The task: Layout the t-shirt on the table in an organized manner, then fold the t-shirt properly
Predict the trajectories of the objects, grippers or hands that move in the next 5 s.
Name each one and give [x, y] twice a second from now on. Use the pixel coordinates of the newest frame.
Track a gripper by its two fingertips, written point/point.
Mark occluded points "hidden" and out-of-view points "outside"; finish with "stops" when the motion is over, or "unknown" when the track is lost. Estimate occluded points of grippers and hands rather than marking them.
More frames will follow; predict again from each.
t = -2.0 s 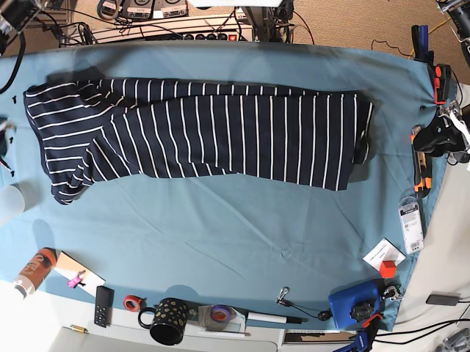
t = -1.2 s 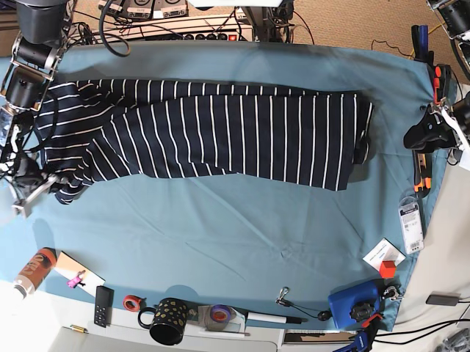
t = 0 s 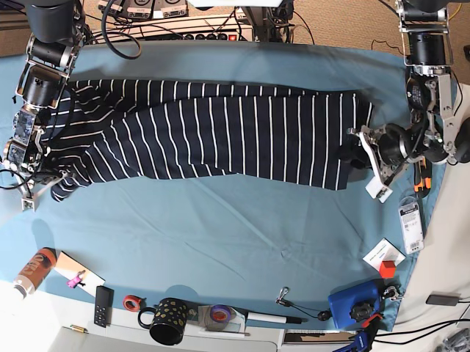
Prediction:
navy striped t-shirt: [196, 134] [196, 134] [196, 134] [196, 134] [197, 136] [198, 137] [198, 137] [198, 137] [198, 137] [198, 137] [209, 139]
robot's left gripper: [351, 168]/[339, 161] [343, 192]/[330, 186] [356, 190]/[341, 185] [339, 183]/[326, 180] [340, 185]/[339, 185] [350, 191]/[349, 191] [352, 196]/[338, 194] [367, 191]/[352, 187] [380, 168]/[357, 162] [361, 150]/[341, 146] [341, 150]/[339, 151]
robot's right gripper: [56, 173]/[56, 173] [49, 170]/[48, 170] [49, 169]/[49, 169] [49, 168]/[49, 168] [33, 166]/[33, 166] [26, 165]/[26, 165] [39, 161]/[33, 159] [18, 190]/[12, 187] stops

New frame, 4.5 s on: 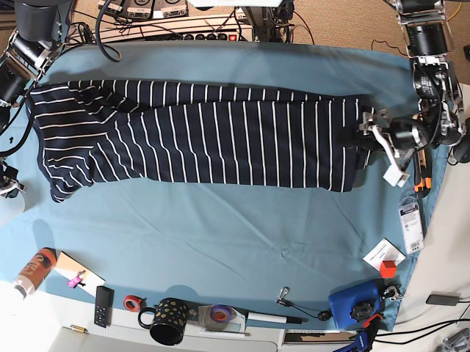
navy striped t-shirt: [198, 137] [209, 139] [221, 141] [215, 140] [198, 138] [183, 137] [172, 136] stops
robot's left gripper: [361, 150]/[341, 146] [341, 150]/[339, 151] [384, 163]/[381, 163] [346, 155]/[343, 154] [254, 175]/[251, 173] [174, 138]/[172, 135] [170, 152]/[153, 130] [201, 181]/[181, 160] [257, 160]/[235, 145] [262, 162]/[240, 147] [261, 163]/[239, 147]
robot's right gripper: [21, 189]/[15, 186] [21, 189]/[15, 186] [21, 189]/[15, 186] [43, 191]/[38, 188] [49, 189]/[43, 187] [49, 189]/[43, 186] [49, 190]/[43, 187] [49, 192]/[43, 189] [48, 187]/[42, 184] [64, 185]/[51, 180] [56, 176]/[45, 173]

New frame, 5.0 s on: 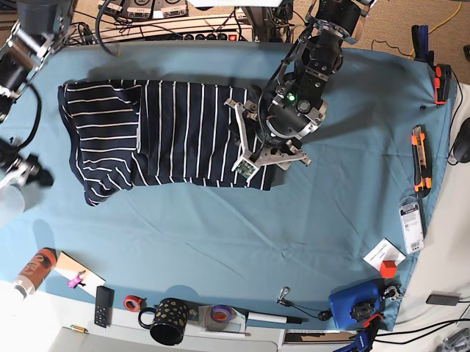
navy striped t-shirt: [169, 136] [169, 136] [170, 136] [171, 136] [172, 136] [167, 136] [136, 138] [113, 150] [132, 149] [147, 149] [155, 150]
robot's left gripper: [261, 163]/[239, 147] [261, 162]/[239, 147] [259, 165]/[237, 149] [259, 165]/[236, 150] [257, 167]/[234, 152] [257, 167]/[234, 151] [245, 164]/[222, 148] [264, 161]/[239, 146] [298, 160]/[273, 151] stops
robot's right gripper: [53, 182]/[42, 178] [75, 150]/[70, 144] [80, 142]/[74, 136] [98, 139]/[90, 136] [108, 141]/[101, 139] [122, 141]/[120, 141] [71, 144]/[69, 145] [55, 163]/[52, 163] [83, 164]/[80, 165] [141, 163]/[138, 164] [162, 151]/[150, 158]

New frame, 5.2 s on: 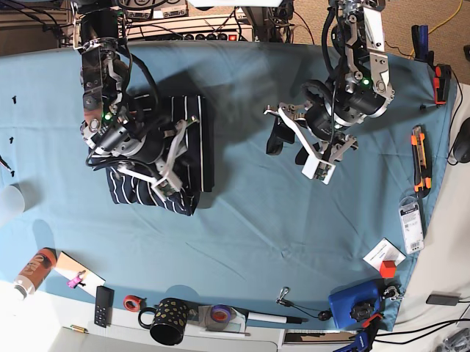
robot's left gripper: [297, 164]/[271, 156] [297, 163]/[271, 155] [297, 167]/[271, 158] [297, 171]/[271, 163] [287, 170]/[262, 159] [213, 176]/[194, 161] [180, 184]/[164, 168] [186, 182]/[171, 165] [215, 206]/[200, 193] [226, 223]/[210, 211] [214, 224]/[196, 212]
robot's right gripper: [186, 151]/[174, 159] [99, 206]/[85, 208] [81, 165]/[81, 165] [171, 118]/[171, 118] [134, 158]/[133, 158] [99, 132]/[98, 132] [106, 120]/[106, 120] [108, 121]/[108, 121] [112, 125]/[112, 126] [97, 129]/[97, 130] [90, 154]/[90, 154]

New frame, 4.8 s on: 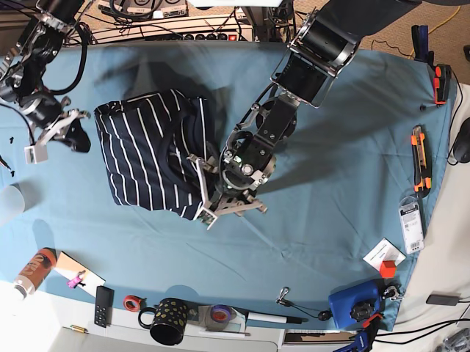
robot's left gripper: [223, 209]/[206, 198] [210, 231]/[191, 219] [212, 207]/[192, 194] [220, 195]/[201, 183] [250, 190]/[229, 179] [328, 183]/[306, 179] [345, 164]/[324, 162] [355, 142]/[354, 141] [392, 96]/[391, 96] [387, 29]/[386, 29] outside
robot's right gripper: [91, 143]/[91, 143] [106, 153]/[106, 153] [138, 124]/[137, 124] [122, 161]/[122, 161] [121, 160]/[120, 160] [135, 135]/[135, 135] [146, 125]/[146, 125] [111, 136]/[110, 136] [124, 92]/[124, 92] [127, 40]/[127, 40] outside

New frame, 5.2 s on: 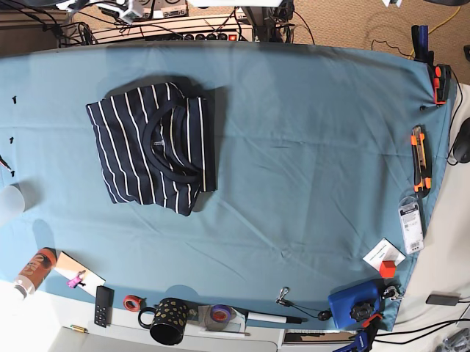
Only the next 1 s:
robot's right gripper: outside outside [135, 24]/[134, 24]

